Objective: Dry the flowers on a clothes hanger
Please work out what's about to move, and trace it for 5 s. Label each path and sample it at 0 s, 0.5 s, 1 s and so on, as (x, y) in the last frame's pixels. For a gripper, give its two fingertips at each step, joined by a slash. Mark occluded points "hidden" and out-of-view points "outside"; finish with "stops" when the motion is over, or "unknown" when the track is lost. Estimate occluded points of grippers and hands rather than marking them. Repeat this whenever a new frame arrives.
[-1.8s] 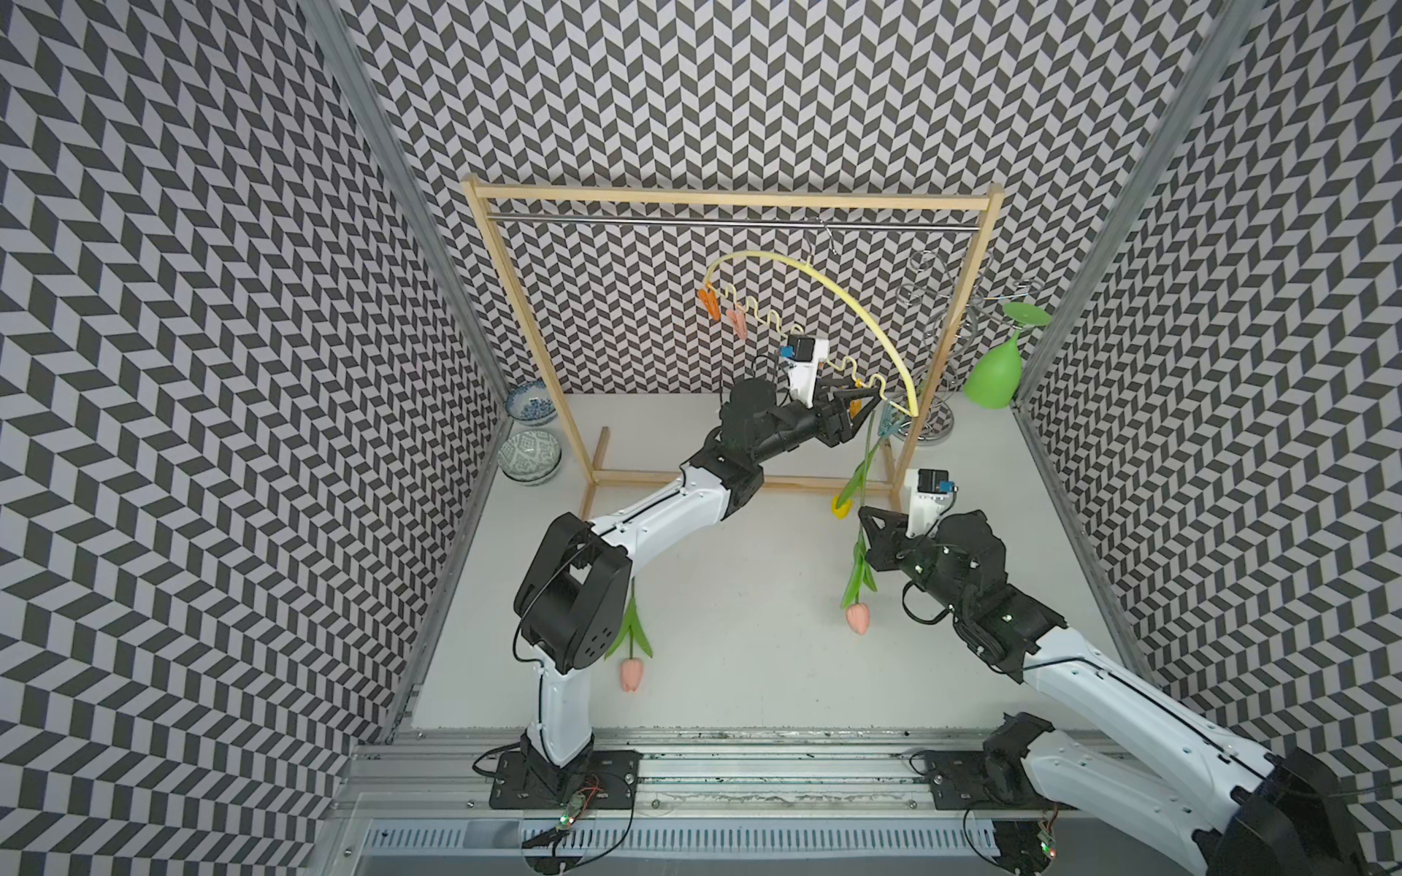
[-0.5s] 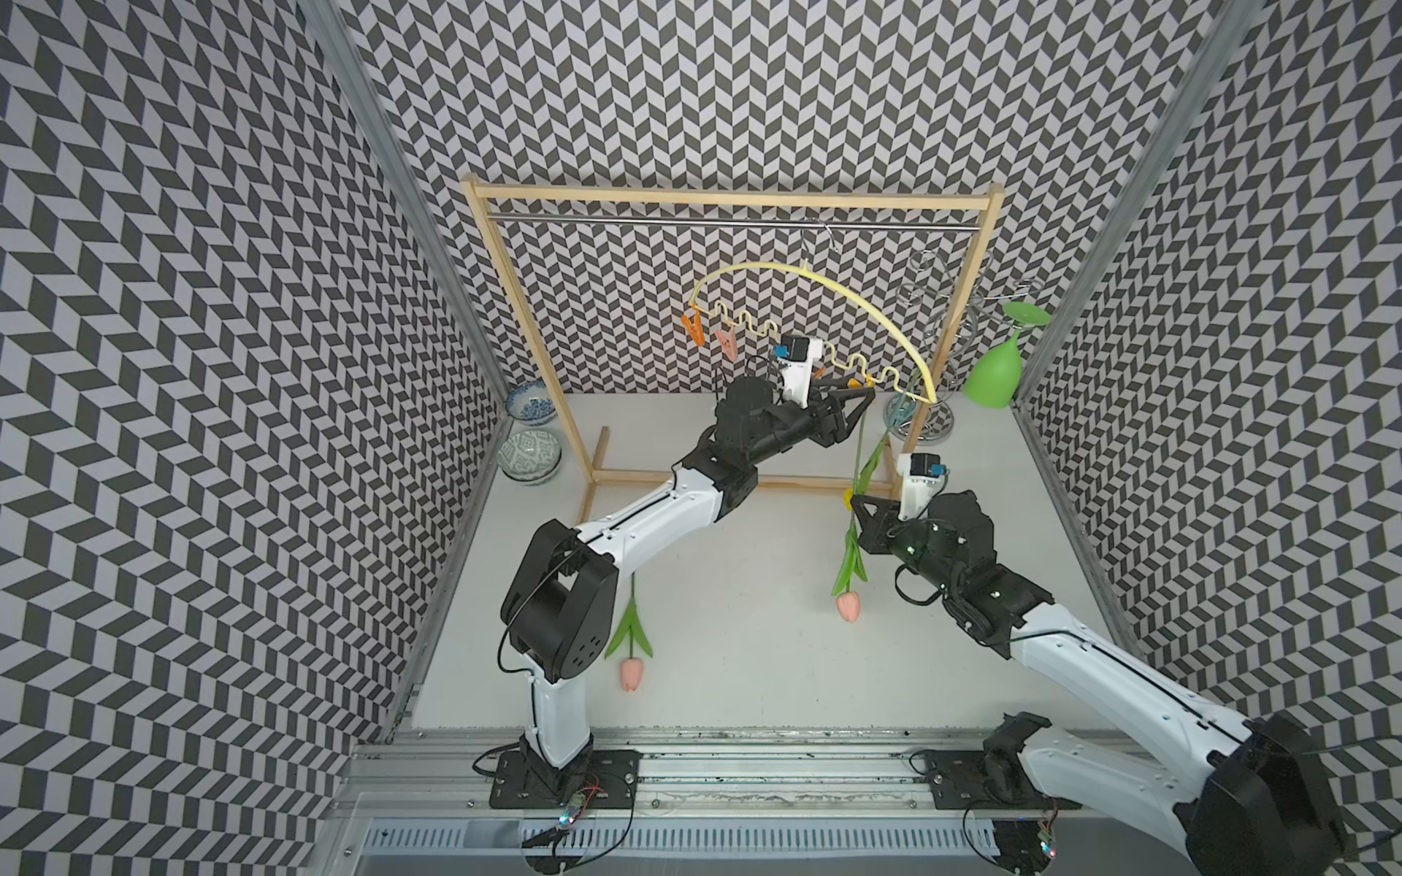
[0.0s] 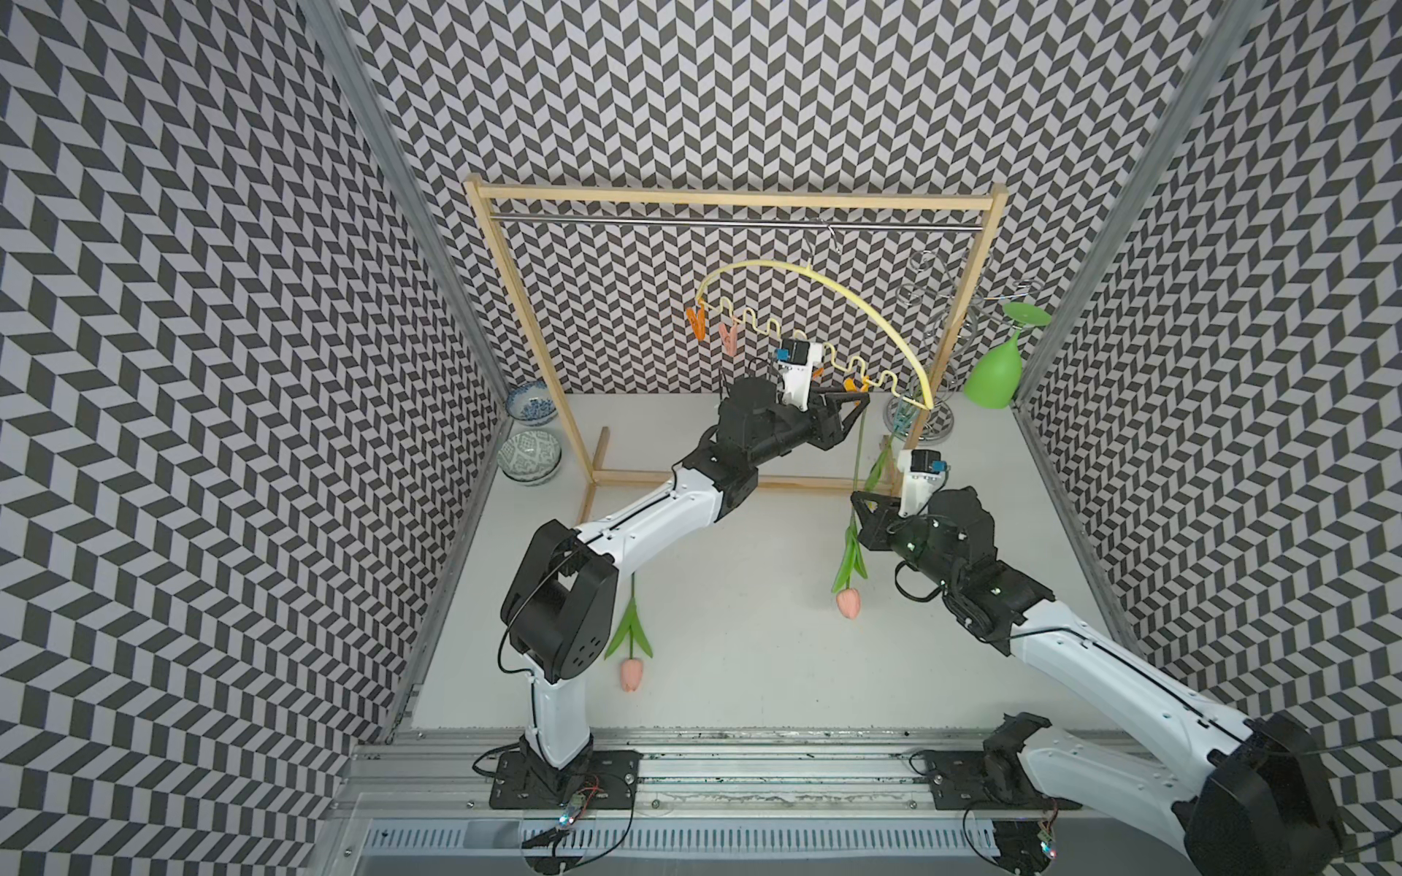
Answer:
robot's right gripper: (853, 495)/(855, 495) (849, 496)/(850, 496) (847, 497)/(848, 497) (848, 497)/(849, 498) (845, 503)/(846, 503) (846, 502)/(847, 502) (847, 470)/(848, 470) stops

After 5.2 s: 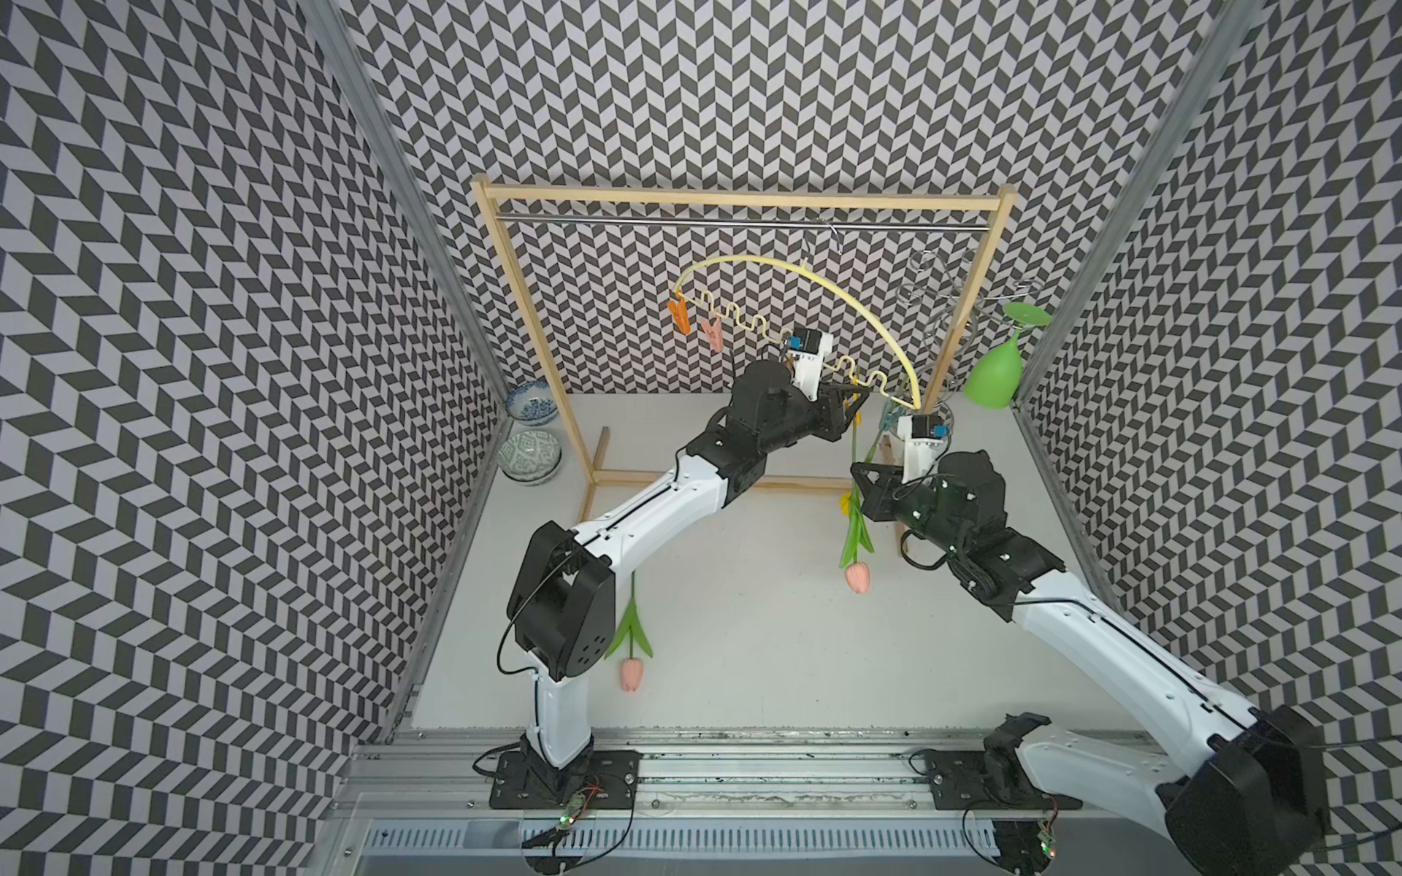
pink tulip: (856, 512) (855, 511) (854, 504) (841, 481) (846, 471) (845, 463) (835, 465) (833, 469) (825, 476) (820, 476) (813, 477)
yellow tulip: (868, 464) (866, 474) (874, 471) (870, 469) (871, 473) (875, 465) (870, 466) (861, 477) (853, 481) (846, 484) (833, 486)
robot's left gripper: (855, 389)/(868, 392) (845, 393)/(877, 400) (850, 395)/(879, 404) (839, 405)/(870, 414) (820, 426)/(851, 434) (809, 439)/(842, 447) (750, 448)/(795, 455) (608, 549)/(647, 526) (576, 553)/(612, 521) (539, 521)/(566, 480) (544, 523)/(569, 483)
robot's right gripper: (853, 467)/(854, 467) (853, 466)/(854, 466) (850, 466)/(856, 466) (849, 464)/(867, 465) (857, 467)/(876, 470) (862, 471)/(881, 473) (870, 474)/(894, 476) (806, 496)/(830, 488) (692, 580)/(717, 568) (609, 592)/(635, 583) (618, 588)/(637, 585)

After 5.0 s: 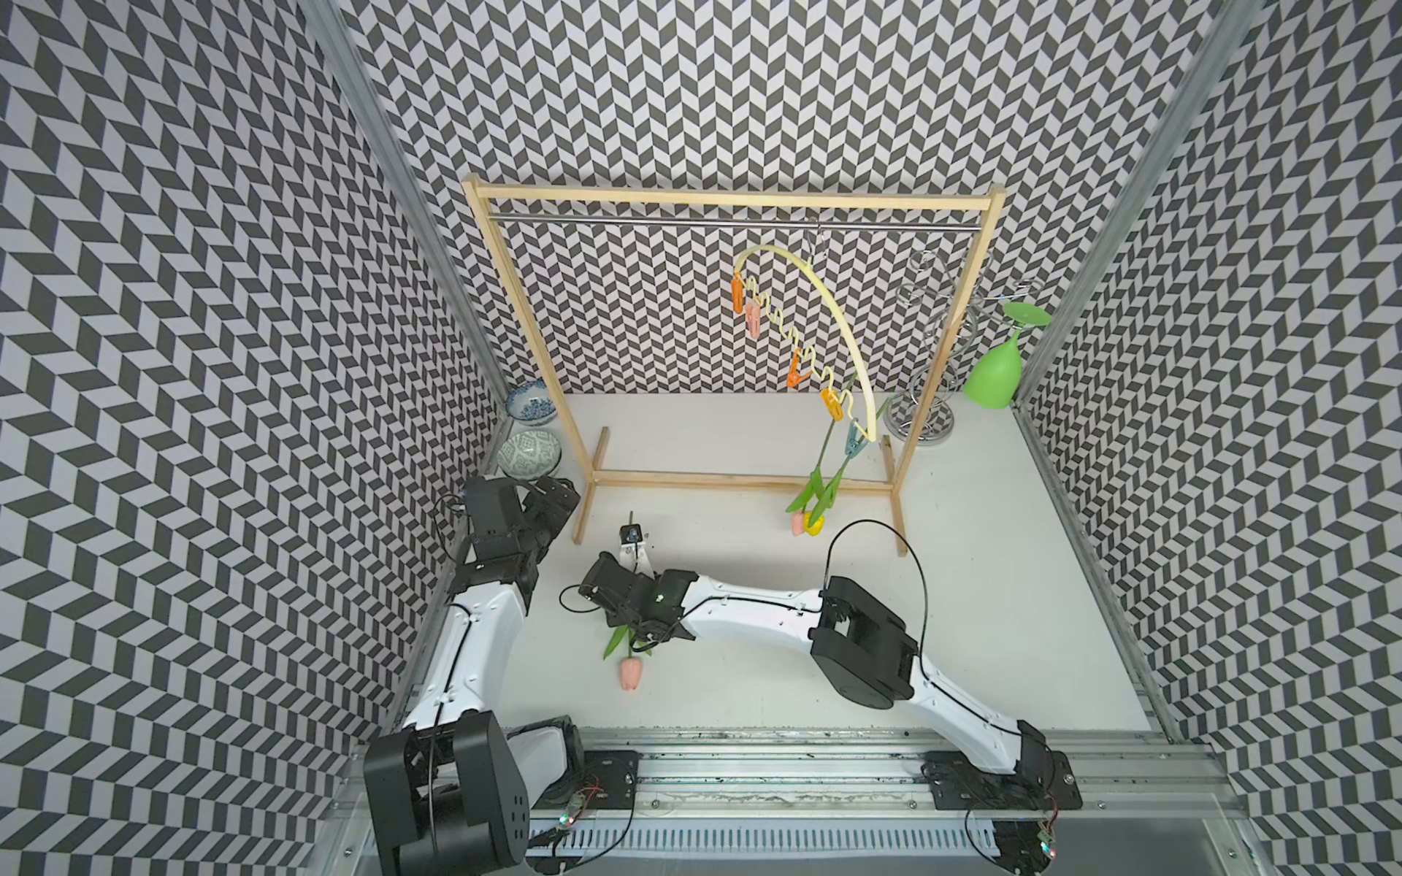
pink tulip: (813, 477) (801, 482) (791, 482) (786, 480) (795, 480) (824, 482) (826, 479) (851, 465) (854, 464) (839, 471) (837, 469)
pink tulip: (631, 618) (637, 615) (681, 600) (747, 561) (806, 552) (830, 545) (833, 539) (833, 526) (834, 515) stops
yellow tulip: (833, 486) (826, 490) (812, 489) (797, 486) (802, 484) (828, 495) (854, 485) (873, 473) stops
robot's left gripper: (544, 523)/(569, 483) (547, 521)/(571, 482) (563, 504)/(587, 471) (627, 483)/(653, 463) (705, 444)/(732, 435) (736, 417)/(763, 425) (760, 397)/(793, 425) (788, 369)/(820, 396) (798, 352)/(833, 377) (809, 355)/(837, 374) (812, 354)/(834, 368)
robot's right gripper: (618, 589)/(637, 585) (624, 586)/(627, 586) (674, 582)/(675, 582) (734, 521)/(735, 521) (804, 511)/(805, 511) (830, 504)/(831, 504) (832, 499)/(833, 500) (835, 490)/(836, 490) (838, 474)/(839, 475) stops

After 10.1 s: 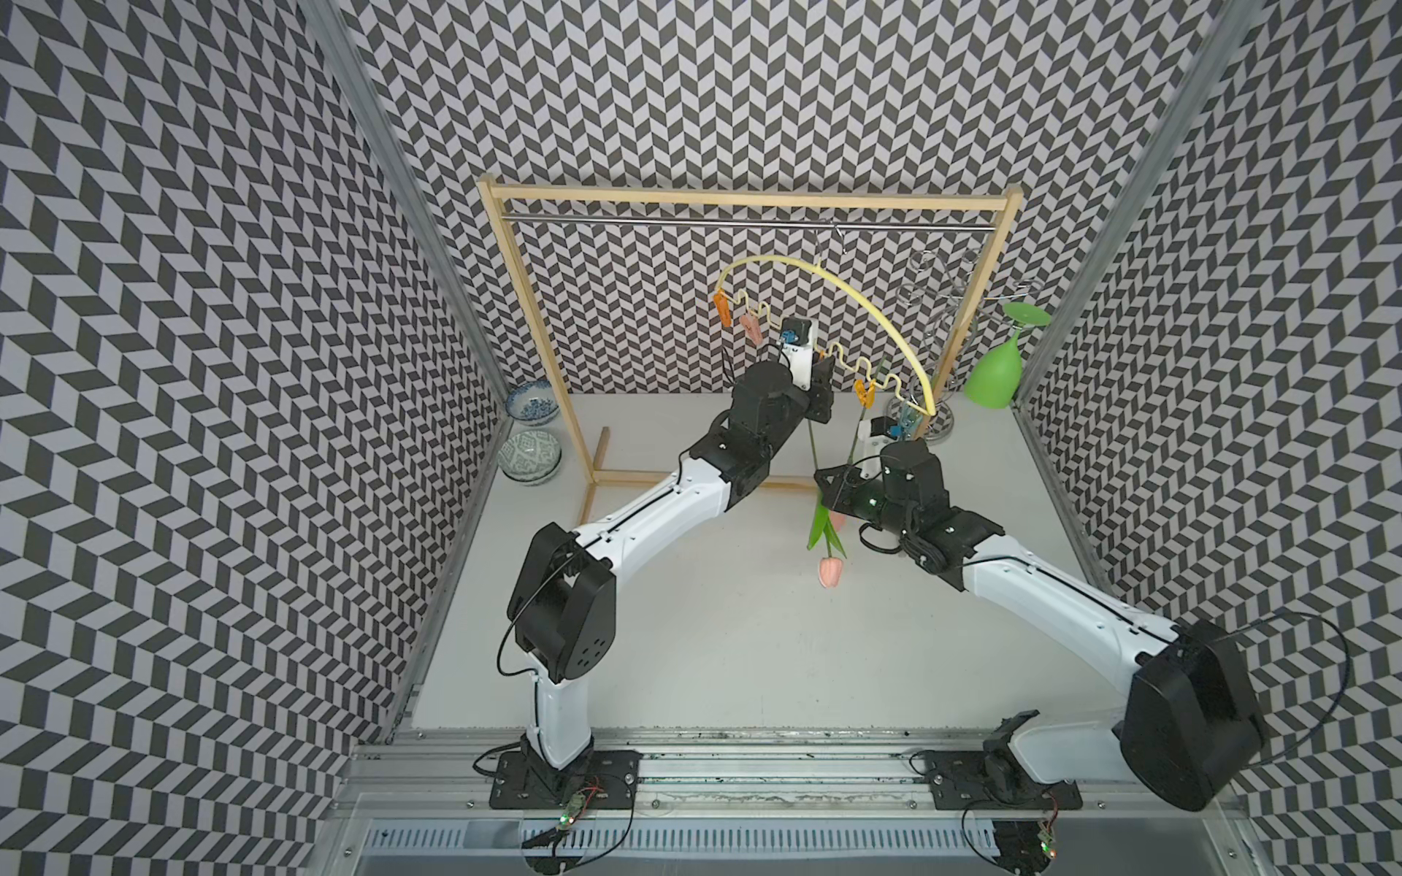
pink tulip: (824, 504) (824, 487) (824, 479) (824, 474) (824, 472) (822, 471) (829, 462) (841, 449) (791, 461) (799, 440) (793, 443)
yellow tulip: (881, 473) (888, 466) (886, 464) (885, 463) (887, 465) (887, 465) (888, 466) (889, 469) (870, 483) (865, 493) (831, 495)
robot's left gripper: (819, 356)/(833, 359) (819, 356)/(833, 360) (818, 356)/(833, 359) (819, 357)/(834, 360) (816, 357)/(836, 361) (811, 361)/(844, 368) (811, 370)/(843, 378) (806, 379)/(841, 387) (789, 390)/(842, 401) (753, 413)/(807, 425) (604, 481)/(658, 470)
robot's right gripper: (816, 474)/(817, 474) (820, 452)/(821, 452) (818, 444)/(819, 445) (822, 439)/(823, 439) (818, 439)/(819, 439) (818, 436)/(819, 437) (818, 446)/(821, 448) (824, 456)/(832, 458) (838, 475)/(854, 471) (871, 482)/(911, 474) (929, 481)/(983, 490)

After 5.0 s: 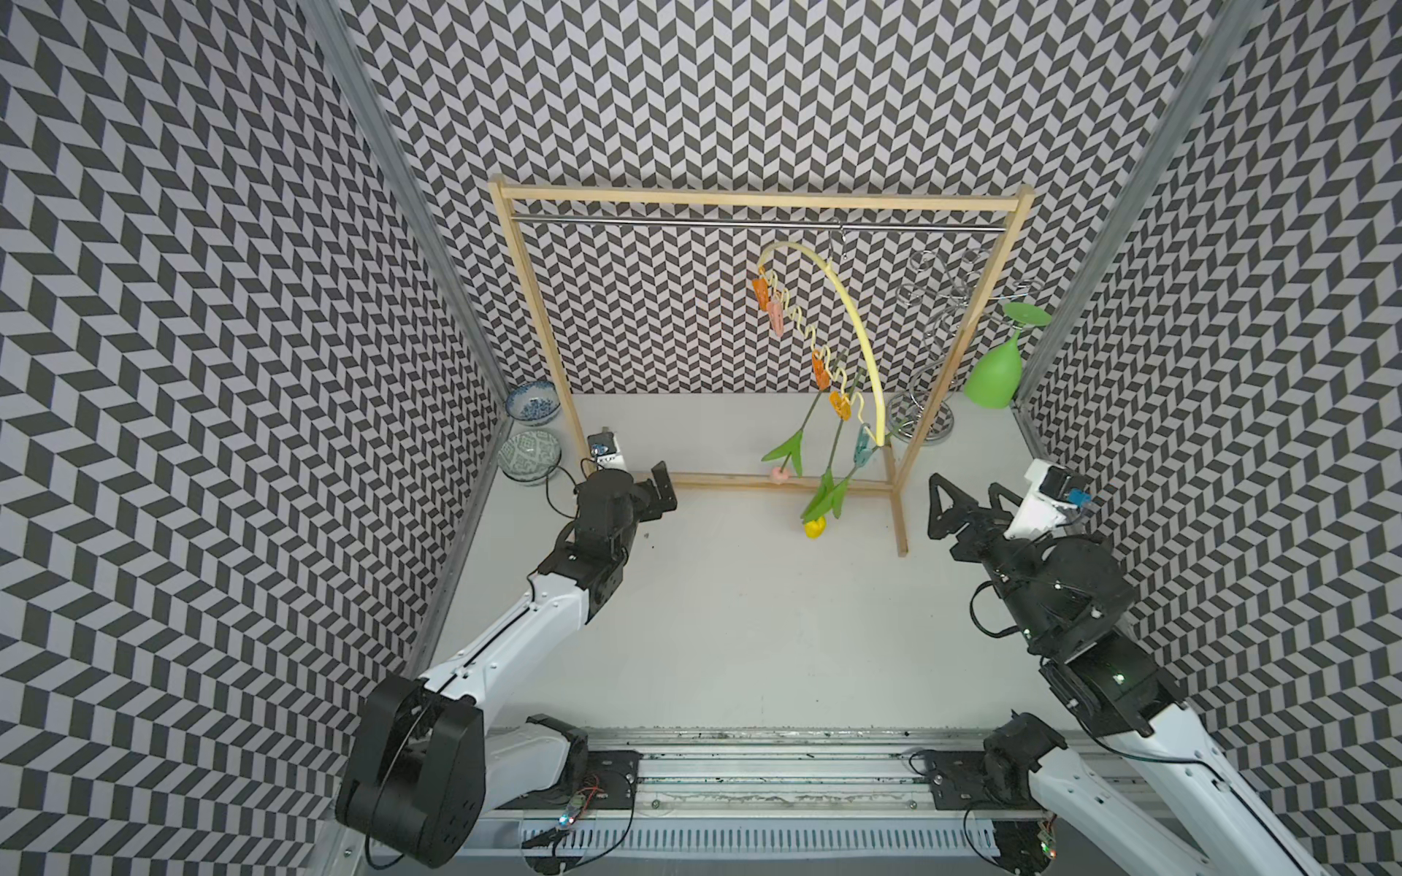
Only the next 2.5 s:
pink tulip: (828, 482) (810, 485) (794, 485) (781, 483) (776, 465) (765, 466)
yellow tulip: (833, 493) (817, 500) (801, 497) (786, 491) (772, 470) (750, 475)
robot's left gripper: (611, 476)/(666, 466) (551, 508)/(610, 497) (542, 519)/(598, 510) (556, 499)/(611, 495) stops
robot's right gripper: (932, 477)/(986, 486) (917, 498)/(975, 511) (945, 497)/(1005, 514) (959, 516)/(1017, 535) (935, 502)/(993, 510) (931, 499)/(989, 506)

